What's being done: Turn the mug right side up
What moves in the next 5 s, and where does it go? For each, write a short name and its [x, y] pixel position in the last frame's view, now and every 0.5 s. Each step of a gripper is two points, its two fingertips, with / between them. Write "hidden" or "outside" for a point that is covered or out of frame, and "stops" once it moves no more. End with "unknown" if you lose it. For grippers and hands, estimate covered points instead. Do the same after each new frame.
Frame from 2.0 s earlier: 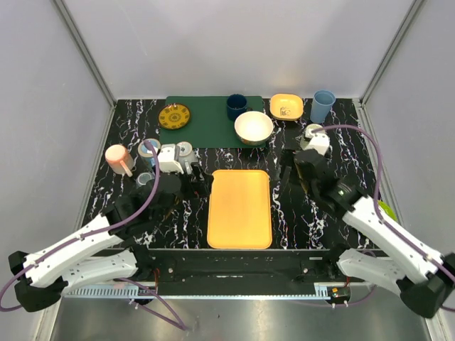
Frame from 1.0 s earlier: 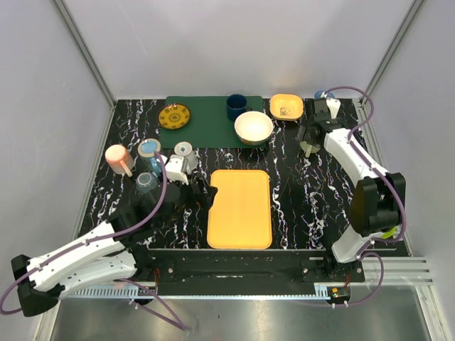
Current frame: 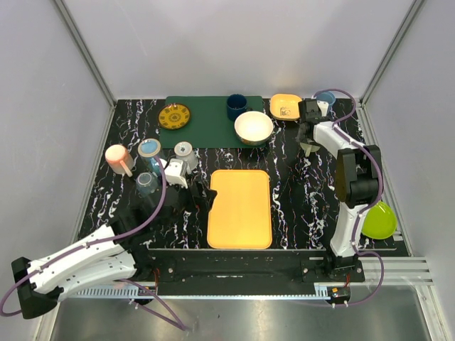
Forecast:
light green mug: [311, 138] [311, 138] [310, 146] [297, 132] [272, 145] [268, 146] [268, 147] [267, 148] [260, 146] [244, 169] [250, 178]
robot's left gripper: [193, 187]/[215, 191] [194, 188]/[217, 192] [199, 186]/[221, 189] [218, 175]/[236, 176] [258, 170]/[262, 170] [268, 164]/[268, 164] [270, 166]/[270, 164] [270, 166]/[269, 165] [260, 164]/[260, 164] [236, 188]/[237, 188] [241, 190]/[243, 191]
robot's right gripper: [306, 141]/[318, 144] [312, 141]/[312, 141] [312, 151]/[313, 151] [300, 144]/[300, 144] [277, 158]/[277, 158] [274, 159]/[274, 159] [272, 163]/[272, 163] [273, 167]/[273, 167] [273, 168]/[283, 165] [292, 161]/[311, 167] [294, 164]/[314, 171]

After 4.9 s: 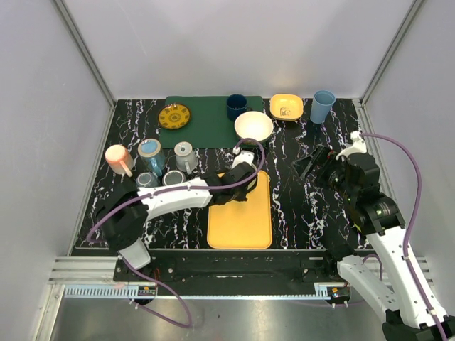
light green mug: [248, 178] [259, 177] stops
white footed mug: [186, 156] [186, 156] [186, 156] hidden [186, 156] [186, 156] [188, 154] [192, 142] [218, 139] [238, 141] [242, 139]
robot's left gripper: [240, 191]/[242, 191] [250, 188]/[252, 188] [241, 182]/[259, 186] [184, 155]/[206, 151] [179, 166]/[194, 162] [181, 165]/[192, 162] [187, 162]/[187, 162] [189, 156]/[190, 156] [218, 147]/[219, 147] [244, 156]/[245, 156] [242, 154]/[243, 154]
robot's right gripper: [294, 163]/[314, 170] [293, 167]/[313, 174] [292, 168]/[312, 175] [292, 172]/[310, 178] [286, 172]/[304, 178] [286, 173]/[303, 179] [285, 173]/[303, 179] [283, 173]/[299, 178] [266, 168]/[271, 171] [251, 165]/[254, 167] [248, 155]/[249, 155]

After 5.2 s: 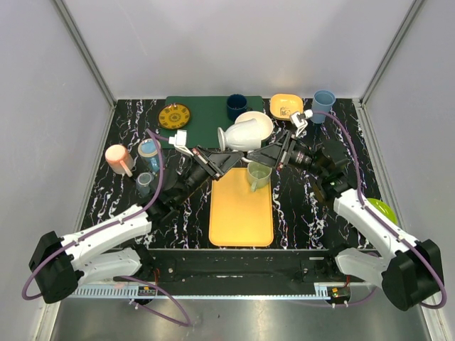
white footed mug: [240, 137] [241, 137] [237, 151] [232, 172] [234, 175] [234, 173] stops
robot's left gripper: [242, 153]/[242, 153] [241, 151]/[241, 151] [202, 164]/[208, 161] [176, 183]/[189, 177] [167, 184]/[180, 177] [167, 184]/[179, 177] [164, 188]/[180, 180] [168, 191]/[188, 186] [171, 194]/[187, 192] [169, 194]/[184, 193] [173, 192]/[181, 191]
robot's right gripper: [248, 155]/[248, 155] [246, 154]/[246, 154] [257, 157]/[258, 157] [242, 190]/[242, 190] [240, 185]/[241, 185] [242, 183]/[242, 183] [234, 180]/[248, 176] [246, 155]/[263, 153] [254, 166]/[272, 162] stops

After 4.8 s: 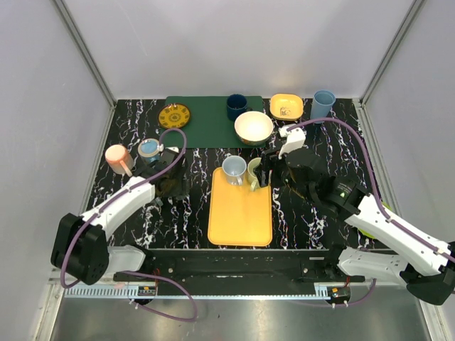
dark gray mug: [176, 185] [180, 183] [188, 180] [204, 156] [209, 138] [212, 141] [209, 139] [218, 146] [244, 174] [251, 203] [253, 203]
robot's left gripper: [169, 192]/[182, 191] [178, 190]/[179, 190] [185, 188]/[185, 188] [201, 170]/[201, 170] [205, 155]/[205, 155] [209, 162]/[209, 162] [210, 160]/[210, 160] [206, 165]/[208, 166] [176, 169]/[188, 165] [170, 179]/[183, 173] [166, 183]/[181, 177]
robot's right gripper: [255, 169]/[272, 164] [255, 171]/[272, 166] [255, 173]/[273, 168] [243, 186]/[258, 181] [223, 182]/[229, 177] [219, 165]/[221, 162] [214, 160]/[214, 160] [223, 166]/[224, 165] [250, 204]/[252, 202] [262, 220]/[265, 218] [261, 217]/[263, 216]

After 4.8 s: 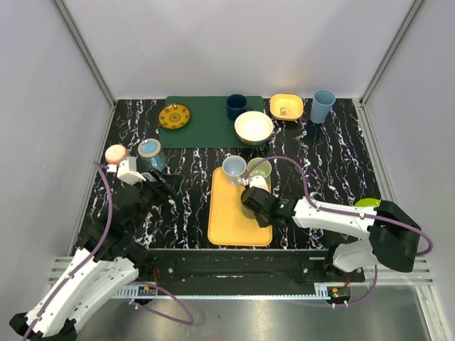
blue butterfly mug: [151, 156] [151, 156] [151, 156] [151, 156] [151, 156] [154, 154] [163, 148] [203, 133] [230, 131] [234, 128] [230, 128]
robot's left gripper: [168, 181]/[182, 175] [159, 187]/[176, 179] [150, 176]/[168, 169] [152, 168]/[166, 163] [149, 166]/[160, 161] [154, 161]/[157, 160] [160, 156]/[163, 154] [198, 139]/[200, 137] [221, 144]/[222, 143] [228, 146]/[229, 145] [226, 146]/[227, 145]
robot's right gripper: [261, 218]/[264, 217] [250, 218]/[270, 211] [240, 190]/[260, 181] [234, 187]/[254, 176] [237, 188]/[257, 177] [237, 189]/[258, 177] [237, 188]/[258, 177] [244, 160]/[257, 161] [235, 159]/[236, 158] [231, 150]/[232, 151] [232, 145]/[231, 146]

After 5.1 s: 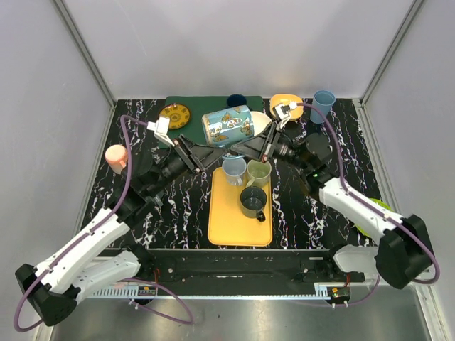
blue butterfly mug: [228, 129] [238, 145] [220, 189] [224, 193] [227, 197] stops
gray-blue faceted mug: [149, 188] [149, 188] [149, 188] hidden hidden hidden hidden hidden [149, 188] [151, 187] [170, 167]
robot's left gripper: [222, 150]/[225, 148] [181, 155]/[194, 152] [161, 169]/[175, 163] [159, 176]/[174, 170] [161, 179]/[176, 173] [158, 185]/[175, 178] [149, 190]/[164, 181] [150, 203]/[164, 193] [151, 195]/[157, 191] [154, 192]/[155, 192] [174, 176]/[175, 175]
robot's right gripper: [232, 146]/[232, 146] [244, 160]/[247, 158] [227, 206]/[231, 203] [231, 202]/[236, 200] [232, 207]/[236, 205] [221, 207]/[241, 199] [232, 178]/[255, 170] [241, 177]/[265, 166] [245, 179]/[269, 170] [243, 181]/[268, 171] [234, 186]/[256, 176]

